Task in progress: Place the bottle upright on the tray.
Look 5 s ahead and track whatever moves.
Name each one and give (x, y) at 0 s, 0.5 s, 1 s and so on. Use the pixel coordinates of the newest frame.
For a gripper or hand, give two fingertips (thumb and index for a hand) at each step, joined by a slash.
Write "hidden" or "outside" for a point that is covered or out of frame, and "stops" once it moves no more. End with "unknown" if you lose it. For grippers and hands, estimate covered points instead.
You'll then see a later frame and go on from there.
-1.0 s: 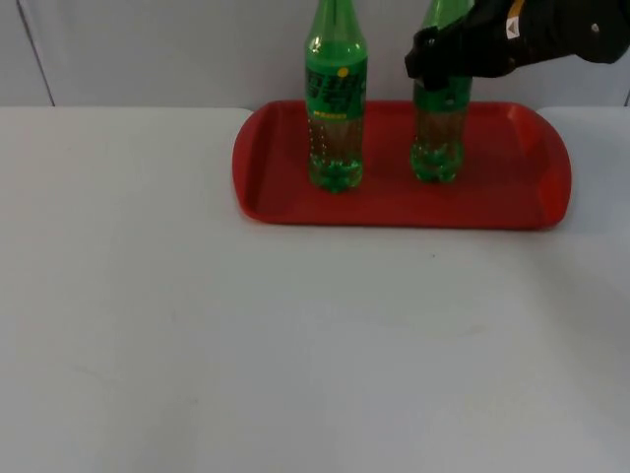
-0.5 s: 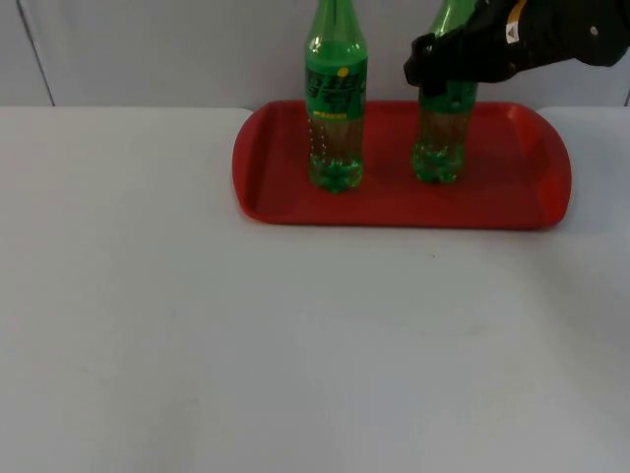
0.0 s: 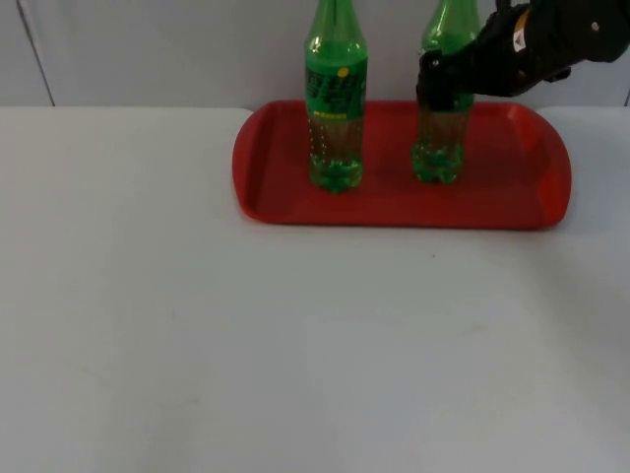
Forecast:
black robot hand: (438, 105)/(422, 51) (442, 135)/(428, 43) (446, 165)/(434, 35) outside outside outside outside outside outside outside outside
robot's right gripper: (429, 92)/(497, 74) (416, 110)/(485, 95) (442, 163)/(510, 142) (478, 167)/(553, 146) (574, 148)/outside outside outside outside stops

